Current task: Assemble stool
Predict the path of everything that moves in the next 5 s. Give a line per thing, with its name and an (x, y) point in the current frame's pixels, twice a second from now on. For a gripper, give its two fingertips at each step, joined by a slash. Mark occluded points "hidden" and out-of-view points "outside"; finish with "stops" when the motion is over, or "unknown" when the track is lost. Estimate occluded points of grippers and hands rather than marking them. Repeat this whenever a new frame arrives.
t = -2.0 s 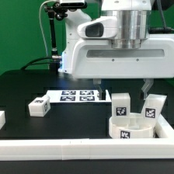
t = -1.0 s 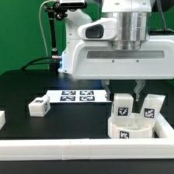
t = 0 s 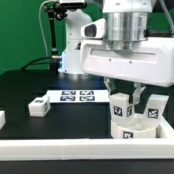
white stool leg: (122, 111) (124, 112) (131, 112) (137, 113) (142, 112) stops
white stool leg: (154, 113) (154, 111) (151, 106) (145, 104) (137, 104) (135, 105) stops
gripper: (117, 99)/(131, 102) (120, 99)/(131, 103) (129, 99)/(133, 104) (138, 99)/(136, 105) (146, 99)/(142, 105) (148, 94)/(143, 103) (149, 89)/(146, 98) (138, 86)/(155, 94) (133, 87)/(158, 92) (128, 90)/(161, 90) (128, 92)/(162, 89)

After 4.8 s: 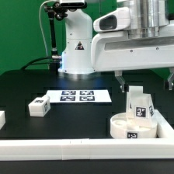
round white stool seat: (134, 128) (134, 128) (134, 128) (134, 128) (132, 128) (130, 128) (130, 128) (130, 128) (132, 128) stops
white stool leg: (143, 112) (143, 112) (143, 112) (143, 112) (142, 112) (140, 111) (141, 111) (143, 111) (146, 111) (147, 111) (149, 112)
gripper: (130, 91)/(164, 89) (131, 93)/(163, 89) (134, 97)/(159, 91) (134, 104)/(156, 98) (134, 106)/(154, 100) (138, 105)/(149, 101) (136, 104)/(150, 102) (135, 104)/(152, 103) (138, 103)/(154, 104) (140, 102)/(154, 105) (144, 102)/(153, 105)

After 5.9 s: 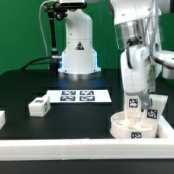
gripper: (151, 101)/(149, 106) (153, 101)/(148, 106) (153, 99)/(148, 107) (134, 84)/(135, 91) (123, 83)/(126, 90) (114, 83)/(120, 90) (84, 82)/(94, 87) (70, 89)/(96, 93) (64, 93)/(94, 96) (29, 96)/(57, 98) (23, 98)/(50, 100)

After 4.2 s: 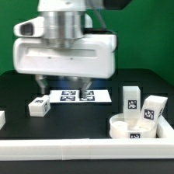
white stool leg: (40, 106) (40, 106) (40, 106) (40, 106) (40, 106) (40, 106) (40, 106) (40, 106) (40, 106) (45, 104) (58, 100)
gripper: (52, 94)/(82, 97) (22, 98)/(50, 100) (22, 99)/(48, 102) (23, 103)/(46, 106) (24, 104)/(47, 106) (21, 103)/(43, 105) (25, 105)/(47, 106) (28, 109)/(51, 109) (31, 110)/(49, 110) (34, 110)/(45, 110) (40, 96)/(52, 98)

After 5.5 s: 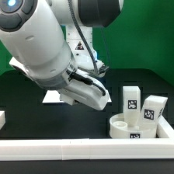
white stool leg: (71, 95) (79, 95) (96, 90) (107, 91) (113, 91) (118, 93) (119, 94) (119, 96) (121, 100) (122, 102) (122, 103)
gripper: (66, 94)/(78, 100) (69, 98)/(81, 102) (89, 88)/(103, 91) (102, 92)/(118, 93) (103, 91)/(120, 92) (113, 91)/(130, 91) (113, 91)/(130, 91) (109, 92)/(127, 92) (114, 96)/(132, 96) (114, 98)/(131, 98) (113, 98)/(130, 99)

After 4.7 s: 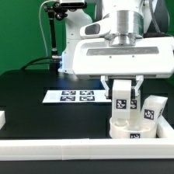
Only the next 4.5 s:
white stool leg: (122, 102) (122, 103) (121, 105) stops
gripper: (114, 98)/(131, 98) (114, 99)/(131, 99) (114, 101)/(131, 101) (114, 102)/(131, 102) (113, 102)/(130, 102) (113, 101)/(130, 102) (114, 101)/(131, 101) (115, 102)/(132, 102) (114, 102)/(131, 102) (113, 102)/(133, 103)

